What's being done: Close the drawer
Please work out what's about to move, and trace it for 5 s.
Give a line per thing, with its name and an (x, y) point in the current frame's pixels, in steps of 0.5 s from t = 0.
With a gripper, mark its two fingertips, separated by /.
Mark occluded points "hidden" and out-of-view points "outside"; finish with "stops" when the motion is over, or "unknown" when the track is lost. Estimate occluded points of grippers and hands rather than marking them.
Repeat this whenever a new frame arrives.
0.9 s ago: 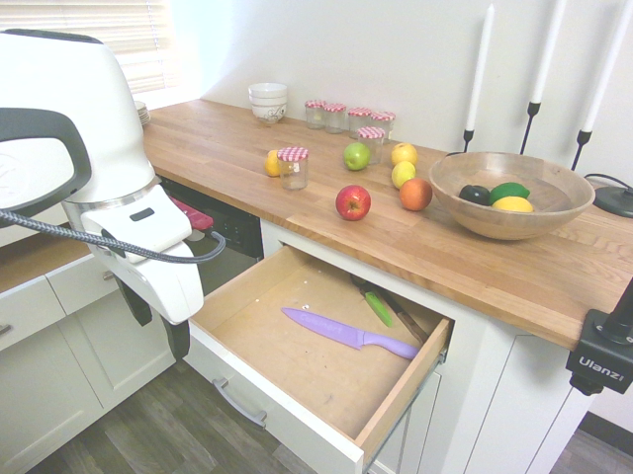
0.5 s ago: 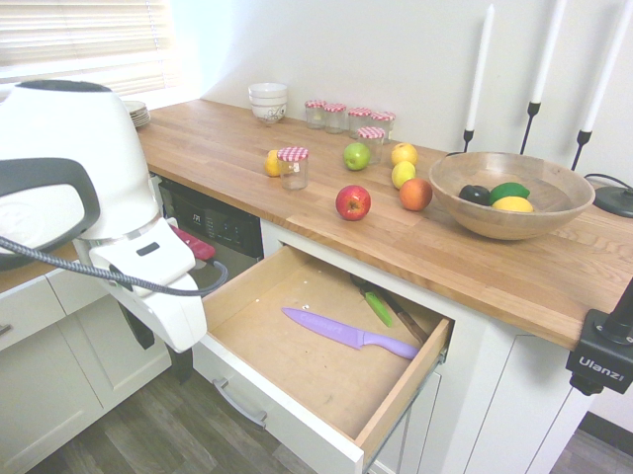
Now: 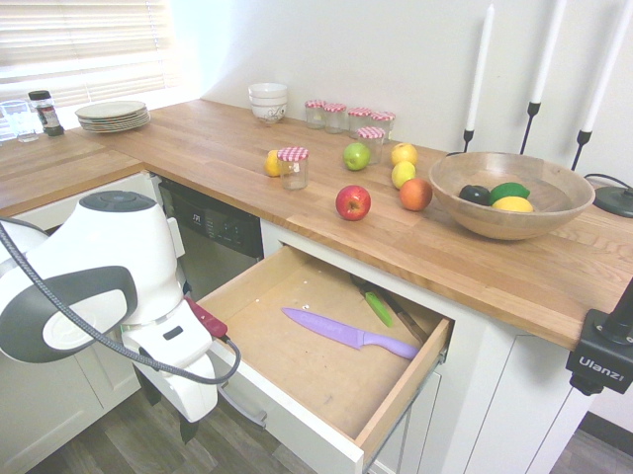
white wooden drawer with metal handle: (310, 359) (310, 359) (312, 357) (321, 349) (334, 339) (344, 329) (351, 320) (354, 315) stops
purple knife: (349, 334) (349, 334) (352, 331) (362, 322) (376, 308) hidden hidden hidden hidden hidden hidden
gripper: (191, 438)/(160, 405) (202, 469)/(172, 435) (236, 442)/(211, 417) (257, 403)/(247, 393) (280, 378)/(280, 377) (301, 354)/(301, 354) (319, 335)/(319, 335) (325, 319)/(325, 319) (322, 302)/(322, 302) (318, 305)/(318, 305) (309, 327)/(309, 327)

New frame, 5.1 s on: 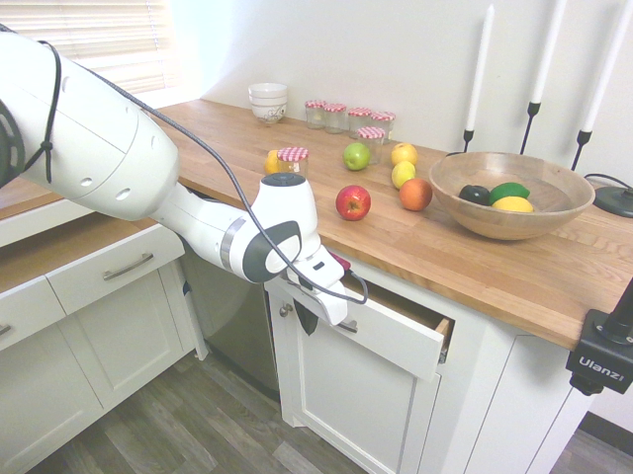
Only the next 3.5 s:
white wooden drawer with metal handle: (354, 315) (355, 314) (358, 309) (358, 309) (360, 305) stops
gripper: (311, 329)/(311, 329) (327, 322)/(327, 322) (337, 301)/(337, 301) (339, 295)/(339, 295) (342, 284)/(342, 284) (343, 279)/(343, 279) (300, 327)/(300, 327) (242, 341)/(242, 341)

